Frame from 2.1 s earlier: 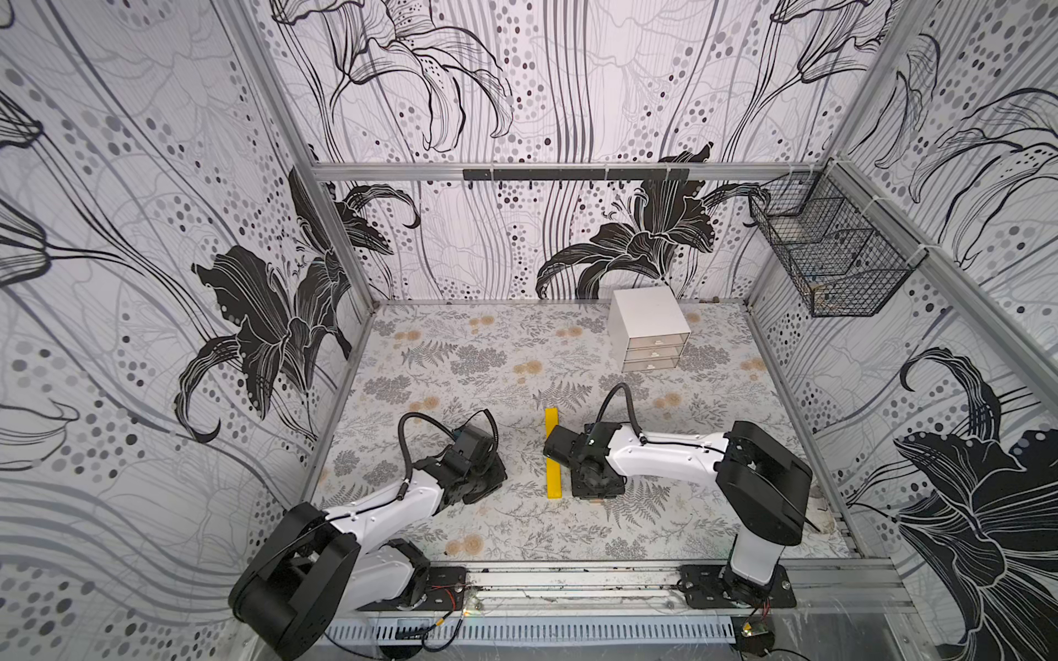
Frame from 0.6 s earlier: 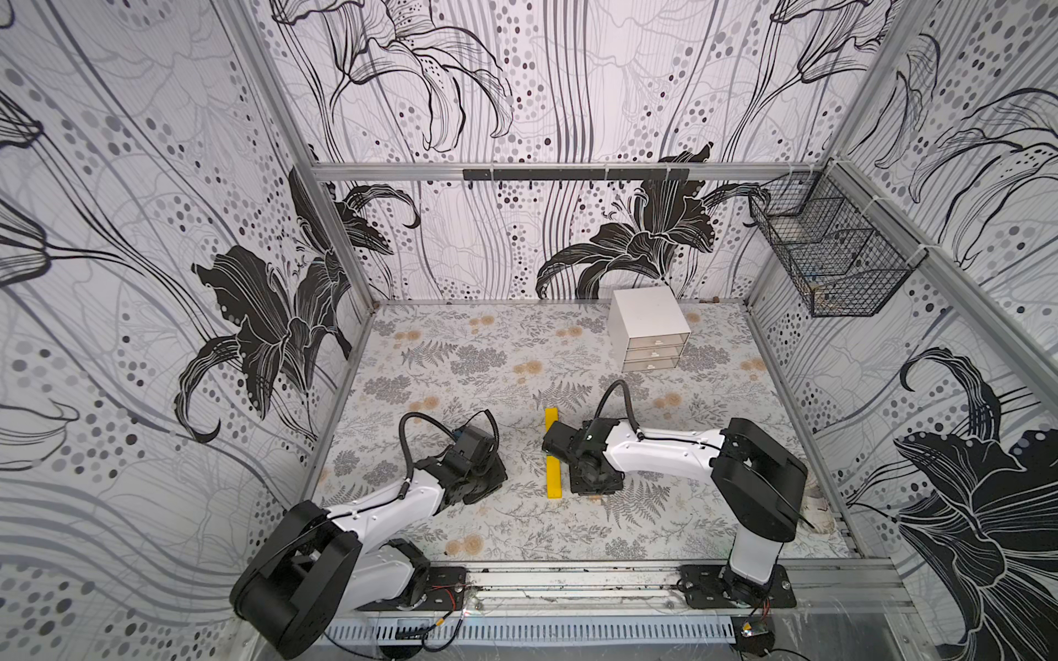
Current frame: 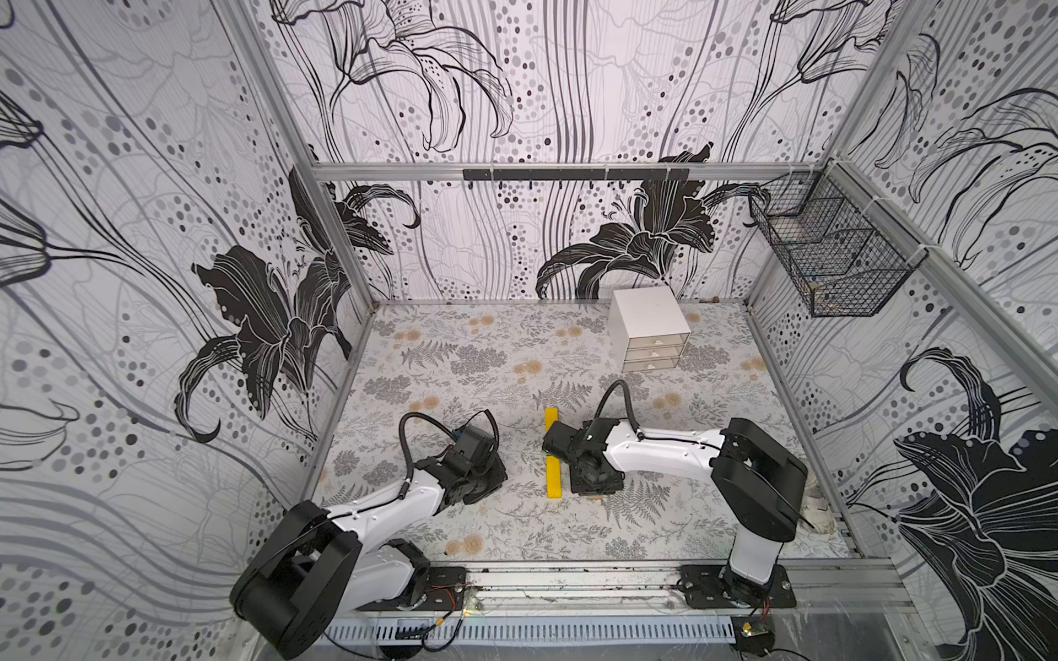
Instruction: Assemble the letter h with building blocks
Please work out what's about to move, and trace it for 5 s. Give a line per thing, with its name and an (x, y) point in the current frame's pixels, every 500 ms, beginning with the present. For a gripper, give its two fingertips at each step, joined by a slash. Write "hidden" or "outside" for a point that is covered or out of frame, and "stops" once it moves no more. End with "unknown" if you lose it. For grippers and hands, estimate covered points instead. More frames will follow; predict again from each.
robot's left gripper: (501, 477)/(502, 476) (501, 477)/(502, 476) (501, 477)/(502, 476) (502, 476)/(502, 476) (512, 495)/(523, 490) (516, 517)/(531, 513) (511, 510)/(524, 507) (510, 509)/(522, 505) (493, 508)/(508, 502) (464, 512)/(479, 501) (465, 511)/(480, 500)
robot's right gripper: (589, 488)/(601, 487) (589, 487)/(601, 486) (584, 487)/(606, 485) (581, 481)/(605, 479) (614, 508)/(632, 507) (605, 509)/(623, 509) (602, 504)/(619, 504) (600, 502)/(617, 502) (572, 498)/(590, 495) (537, 517)/(555, 513) (537, 511)/(555, 507)

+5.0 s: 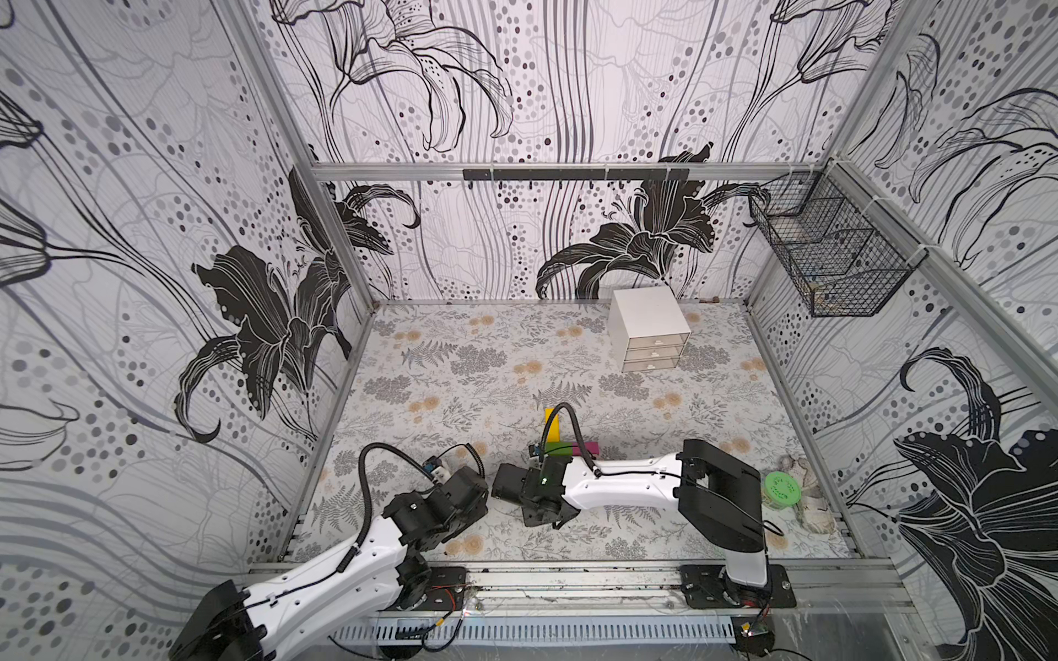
robot's right gripper: (537, 511)/(555, 507) (537, 509)/(555, 505) (537, 508)/(555, 504) (543, 502)/(561, 498) (593, 465)/(627, 462) (586, 467)/(617, 464) (584, 468)/(609, 465) stops

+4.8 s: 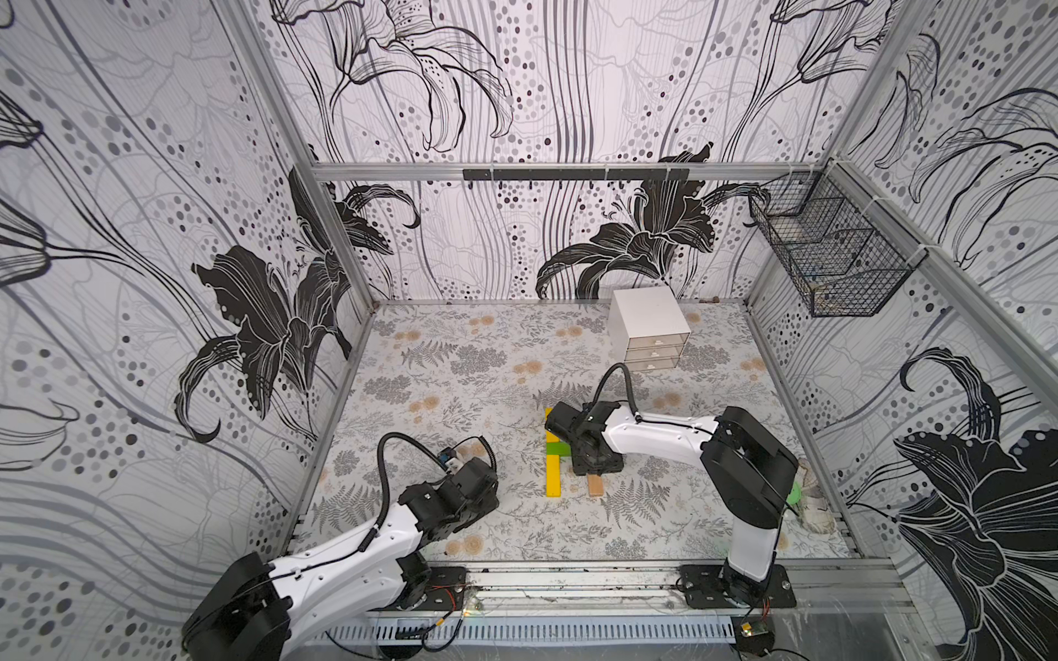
robot's right gripper: (586, 467)/(608, 465) (577, 459)/(603, 456) (587, 468)/(619, 463) (603, 505)/(636, 499) (601, 508)/(634, 502) (601, 503)/(633, 498) (600, 500)/(632, 496) (607, 493)/(639, 489) (598, 439)/(629, 440) (586, 431)/(614, 430) (589, 437)/(616, 436)

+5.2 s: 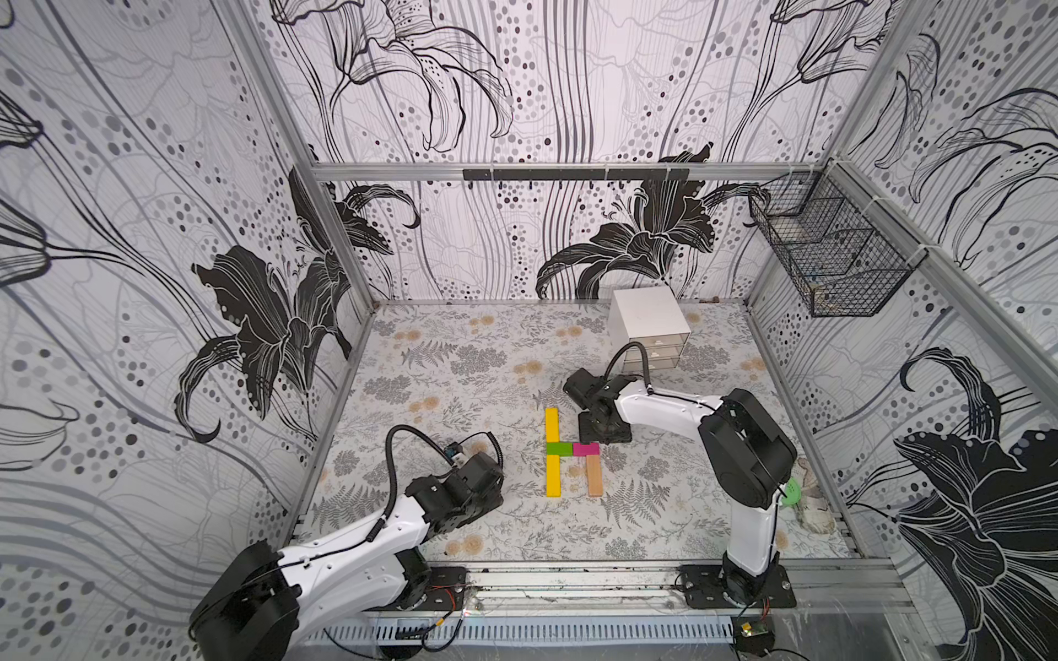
robot's right gripper: (589, 437)/(616, 436) (594, 436)/(622, 435) (604, 443)/(632, 442) (604, 449)/(631, 448) (600, 447)/(627, 446) (610, 446)/(638, 446) (608, 466)/(636, 465) (599, 462)/(627, 461) (606, 468)/(638, 466) (603, 507)/(640, 499) (593, 500)/(629, 492)

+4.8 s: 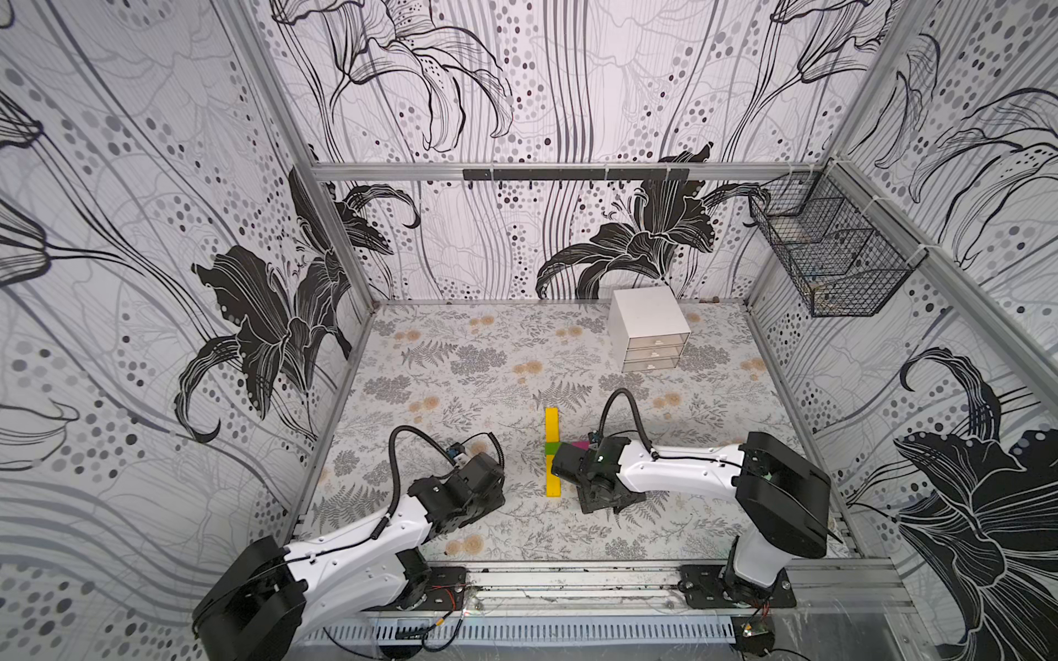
robot's left gripper: (485, 499)/(499, 491) (485, 499)/(498, 491) (485, 499)/(499, 491) (486, 498)/(500, 490) (487, 497)/(500, 489) (487, 497)/(500, 489) (485, 498)/(500, 490) (466, 394)/(502, 381) (427, 369)/(470, 354) (438, 435)/(477, 417) (436, 449)/(473, 428)
robot's right gripper: (593, 500)/(629, 492) (593, 501)/(629, 492) (612, 454)/(647, 455) (601, 443)/(633, 442) (600, 445)/(631, 444) (598, 447)/(629, 446) (606, 442)/(639, 441) (654, 397)/(701, 402) (644, 424)/(689, 425) (575, 453)/(616, 442) (566, 467)/(605, 453)

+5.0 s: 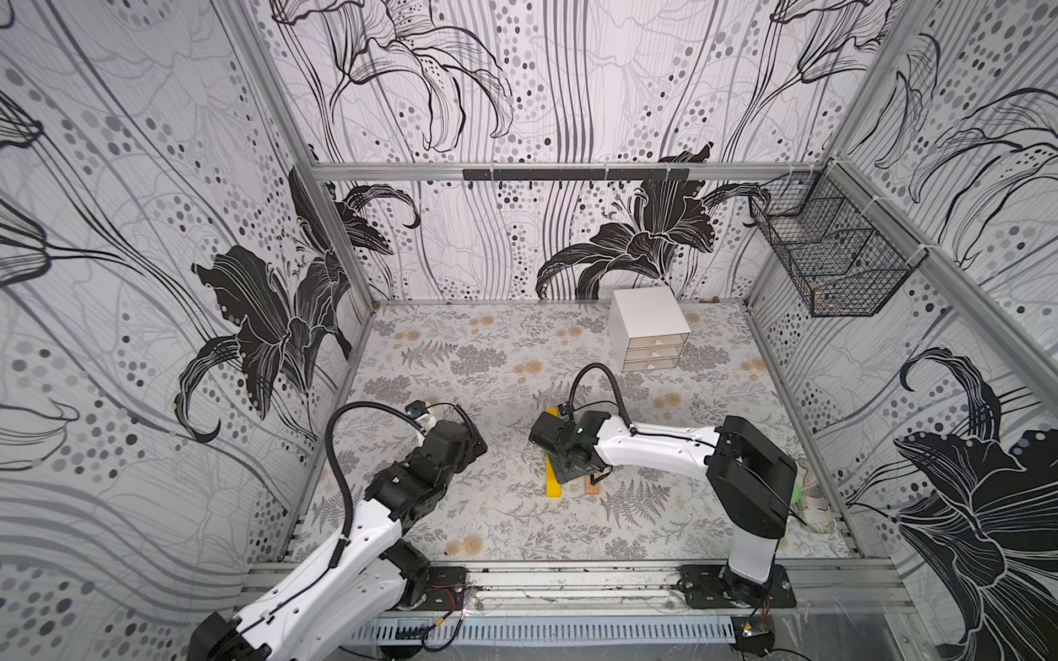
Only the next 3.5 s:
robot's left gripper: (436, 449)/(473, 428) (436, 451)/(474, 430) (437, 452)/(475, 431) (438, 452)/(476, 432) (416, 365)/(463, 353) (380, 399)/(420, 385) (385, 391)/(425, 378) (394, 393)/(433, 383)
robot's right gripper: (566, 467)/(605, 453) (563, 467)/(602, 453) (563, 467)/(601, 453) (565, 456)/(605, 443) (670, 404)/(721, 413) (733, 429)/(783, 447) (721, 422)/(765, 436) (680, 398)/(720, 401)

